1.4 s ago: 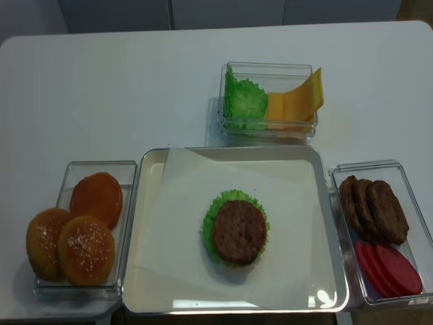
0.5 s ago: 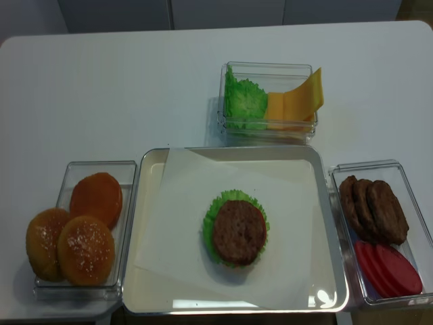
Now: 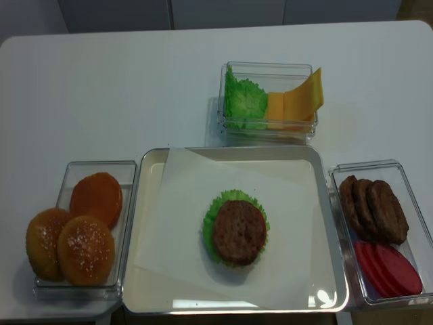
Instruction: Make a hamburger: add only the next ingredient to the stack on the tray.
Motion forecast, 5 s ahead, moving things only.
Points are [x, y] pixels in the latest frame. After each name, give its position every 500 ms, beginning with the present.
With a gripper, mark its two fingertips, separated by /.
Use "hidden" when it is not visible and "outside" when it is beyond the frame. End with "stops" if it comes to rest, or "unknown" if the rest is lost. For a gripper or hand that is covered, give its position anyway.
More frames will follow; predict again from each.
yellow cheese slice: [304, 101] [304, 101] [304, 101] [304, 101] [304, 102] [303, 103] [303, 103] [306, 102] [314, 97] [320, 97] [325, 102]
black robot gripper: outside outside outside [362, 128]/[349, 115] [331, 110]/[320, 97] [319, 106]/[312, 95] [317, 106]/[315, 98] [320, 99]/[317, 92] [322, 84]/[320, 77] [325, 71]/[323, 65] [328, 67]/[325, 61]

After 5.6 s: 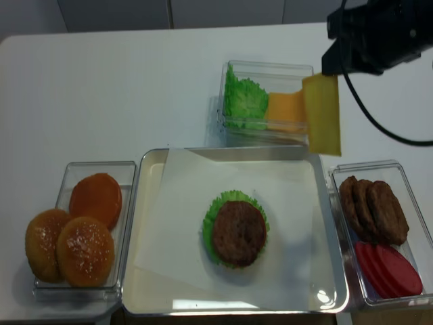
yellow cheese slice: [322, 114] [319, 142] [310, 171] [277, 188] [247, 210] [226, 227] [227, 228] [238, 227] [248, 225] [252, 225] [253, 226]
black robot gripper: [325, 74]/[323, 68] [321, 103]/[318, 97] [309, 135]/[306, 128] [271, 154]/[268, 147] [242, 173]/[239, 167] [220, 193]/[217, 187] [228, 195]/[224, 190] [234, 196]/[229, 191] [239, 197]/[234, 192] [246, 199]/[237, 193] [254, 202]/[239, 193]

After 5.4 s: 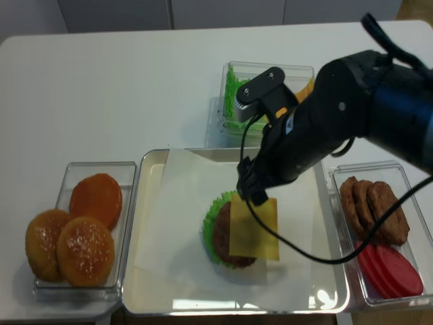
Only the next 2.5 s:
black robot gripper: [259, 204]/[241, 194] [347, 169]/[333, 159] [414, 165]/[404, 157] outside outside outside

